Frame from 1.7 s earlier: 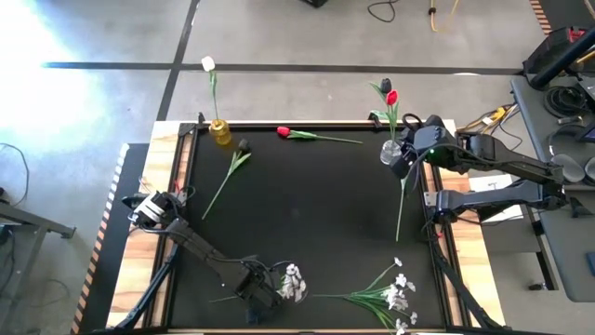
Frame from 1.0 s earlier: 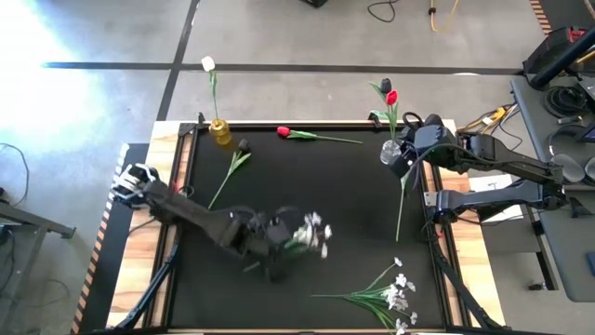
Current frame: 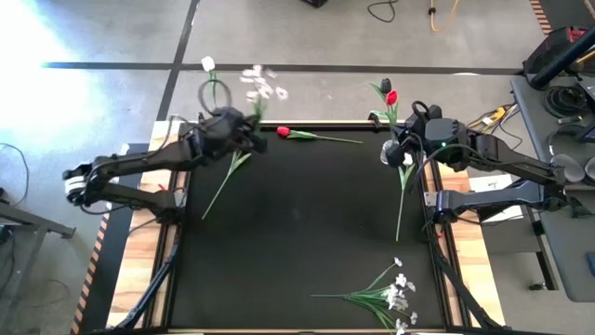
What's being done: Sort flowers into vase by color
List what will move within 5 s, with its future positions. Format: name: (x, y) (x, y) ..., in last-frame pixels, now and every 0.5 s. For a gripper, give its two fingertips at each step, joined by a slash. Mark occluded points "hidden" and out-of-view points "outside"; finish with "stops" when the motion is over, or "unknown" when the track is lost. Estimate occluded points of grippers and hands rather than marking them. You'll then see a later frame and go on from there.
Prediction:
white flower bunch: (260, 98) (232, 91) (204, 84) (201, 84) (205, 90) (210, 96) stops
robot's left gripper: (258, 115)/(258, 115) (218, 103)/(218, 103) (204, 97)/(204, 97) (206, 94)/(206, 94) (211, 103)/(211, 103) (214, 108)/(214, 108) (216, 112)/(216, 112) (213, 111)/(216, 111) (213, 115)/(218, 116) (225, 121)/(230, 123) (243, 166)/(243, 166)
robot's right gripper: (389, 125)/(389, 125) (386, 120)/(386, 120) (385, 117)/(385, 117) (385, 116)/(385, 116) (385, 116)/(385, 116) (384, 111)/(384, 111) (380, 110)/(380, 110) (380, 110)/(380, 110) (380, 110)/(380, 110) (379, 112)/(379, 112) (370, 128)/(370, 128)

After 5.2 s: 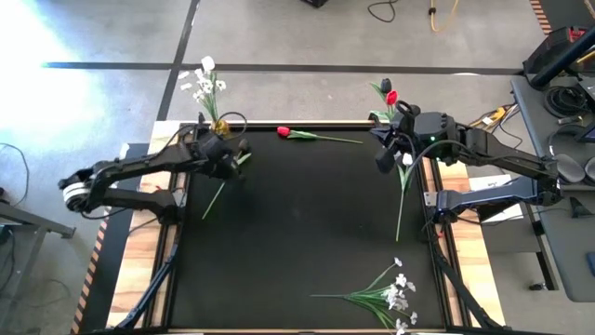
black tulip: (230, 173) (230, 173) (229, 173) (233, 171) (265, 141) (300, 132) (321, 134) (329, 131) (346, 126) (411, 113) (430, 114)
robot's left gripper: (234, 175)/(234, 175) (230, 170)/(234, 172) (227, 172)/(232, 174) (236, 170)/(236, 170) (269, 138)/(269, 138) (303, 141)/(303, 141) (327, 146)/(327, 146) (328, 147)/(328, 147) (328, 145)/(327, 150) (326, 139)/(326, 145) (325, 134)/(325, 140)
robot's right gripper: (371, 131)/(371, 131) (369, 132)/(370, 132) (369, 132)/(369, 132) (371, 130)/(371, 130) (355, 147)/(355, 147) (335, 146)/(335, 145) (328, 135)/(331, 130) (329, 133)/(330, 130) (346, 123)/(346, 123) (408, 110)/(408, 110) (423, 110)/(423, 110)

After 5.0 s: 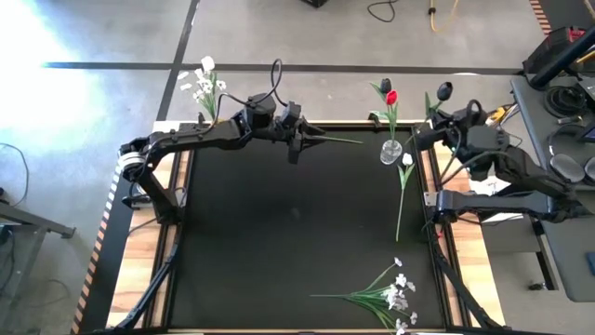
black tulip: (430, 114) (425, 113) (420, 115) (413, 117) (406, 120) (407, 123) (404, 128) (398, 129) (390, 132) stops
robot's right gripper: (423, 110)/(423, 110) (419, 110)/(419, 110) (416, 112)/(417, 112) (412, 113)/(412, 113) (410, 114)/(410, 113) (409, 118)/(411, 118) (408, 123)/(410, 123) (401, 121)/(408, 120) (403, 117)/(411, 115) (414, 127)/(421, 125) (416, 158)/(420, 158)

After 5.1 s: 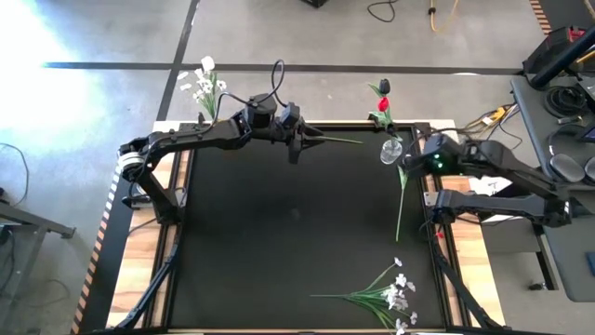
white tulip: (403, 191) (403, 191) (403, 191) (403, 191) (403, 191) (404, 186) (408, 173) (415, 153) (424, 121) (408, 105) (384, 106)
robot's right gripper: (414, 167)/(416, 166) (407, 181)/(411, 180) (401, 189)/(405, 189) (401, 189)/(407, 188) (401, 190)/(404, 190) (403, 187)/(403, 187) (405, 176)/(405, 176) (415, 153)/(415, 153) (428, 126)/(428, 126) (403, 109)/(403, 109) (383, 120)/(384, 120)

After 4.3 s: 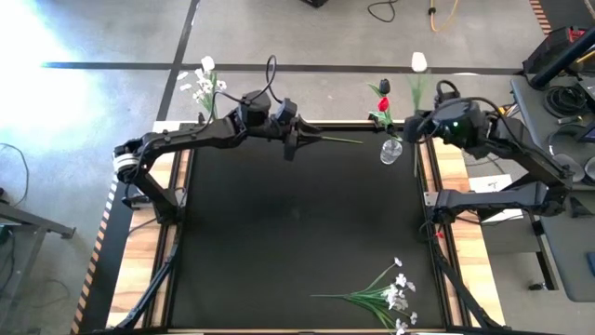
white tulip: (417, 104) (393, 105) (369, 106) (345, 107) (329, 105) (324, 106) (322, 107) (321, 105) (314, 100) (284, 86) (242, 84)
robot's left gripper: (321, 132)/(322, 138) (318, 127)/(318, 132) (315, 124)/(314, 129) (315, 120)/(314, 126) (317, 122)/(315, 128) (316, 114)/(314, 119) (324, 104)/(323, 110) (328, 106)/(328, 106) (326, 102)/(326, 102) (288, 89)/(288, 89) (251, 83)/(251, 83)
robot's right gripper: (415, 112)/(415, 112) (393, 115)/(393, 115) (366, 125)/(366, 125) (344, 120)/(345, 120) (330, 117)/(330, 117) (324, 118)/(324, 117) (323, 119)/(323, 119) (323, 120)/(323, 119) (322, 121)/(326, 114) (337, 112)/(344, 103) (340, 109)/(340, 108)

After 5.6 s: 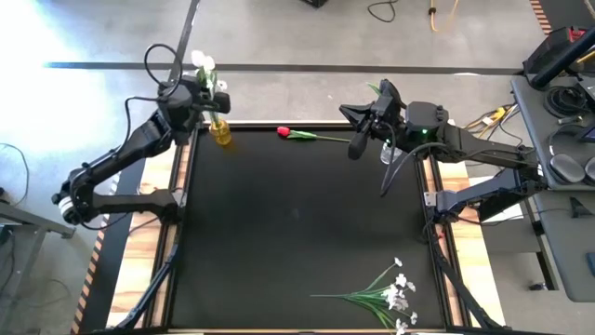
white tulip: (205, 86) (205, 87) (205, 91) (205, 95) (205, 102) (203, 109) (201, 115) stops
robot's left gripper: (206, 78)/(206, 78) (204, 79)/(204, 79) (205, 80)/(205, 80) (204, 86)/(204, 86) (204, 98)/(204, 98) (197, 100)/(201, 100) (194, 104)/(203, 105) (192, 109)/(202, 110) (192, 117)/(201, 120) (205, 130)/(208, 133) (209, 137)/(209, 137)
robot's right gripper: (341, 107)/(341, 107) (341, 107)/(341, 107) (341, 107)/(341, 107) (341, 107)/(341, 107) (341, 107)/(341, 107) (341, 107)/(341, 107) (341, 107)/(341, 107) (341, 107)/(341, 107) (335, 113)/(335, 112) (302, 108)/(302, 108) (282, 111)/(282, 111)

